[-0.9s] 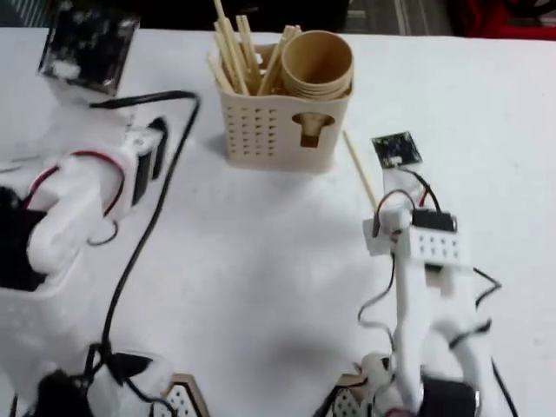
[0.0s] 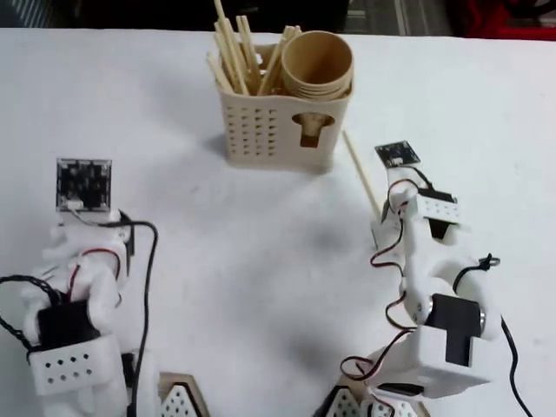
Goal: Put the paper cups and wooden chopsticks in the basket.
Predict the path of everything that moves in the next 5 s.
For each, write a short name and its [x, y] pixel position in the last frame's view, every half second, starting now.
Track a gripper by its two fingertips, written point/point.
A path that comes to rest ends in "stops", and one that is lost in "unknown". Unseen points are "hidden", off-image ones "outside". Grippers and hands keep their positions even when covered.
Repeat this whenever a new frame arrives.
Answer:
wooden chopstick: [367, 187] [399, 174] [453, 148] [405, 59] [291, 27] [243, 36] [242, 48] stops
left gripper: [122, 213]/[116, 218] [133, 229]/[129, 233] [139, 236]/[135, 241] [141, 240]/[136, 243] [142, 244]/[138, 247] [143, 247]/[140, 249] [143, 247]/[140, 249] [143, 247]/[140, 249] [143, 246]/[139, 249] [139, 245]/[135, 248] [168, 248]/[165, 250]
right gripper: [381, 231]/[391, 228] [405, 225]/[414, 223] [447, 212]/[457, 213] [387, 125]/[398, 125] [282, 71]/[294, 68] [239, 63]/[256, 59] [240, 63]/[265, 58] [246, 62]/[273, 58] [257, 79]/[266, 78] [286, 173]/[294, 171] [321, 208]/[328, 206]

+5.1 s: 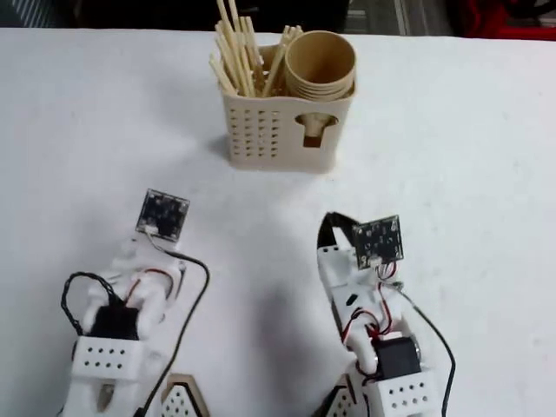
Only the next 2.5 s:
left gripper: [174, 248]/[171, 250] [185, 259]/[182, 261] [185, 260]/[183, 262] [186, 262]/[183, 264] [183, 275]/[181, 277] [182, 282]/[180, 284]
right gripper: [328, 215]/[334, 213] [341, 242]/[347, 241] [350, 262]/[357, 262] [360, 283]/[366, 283] [361, 288]/[368, 287] [361, 288]/[368, 287]

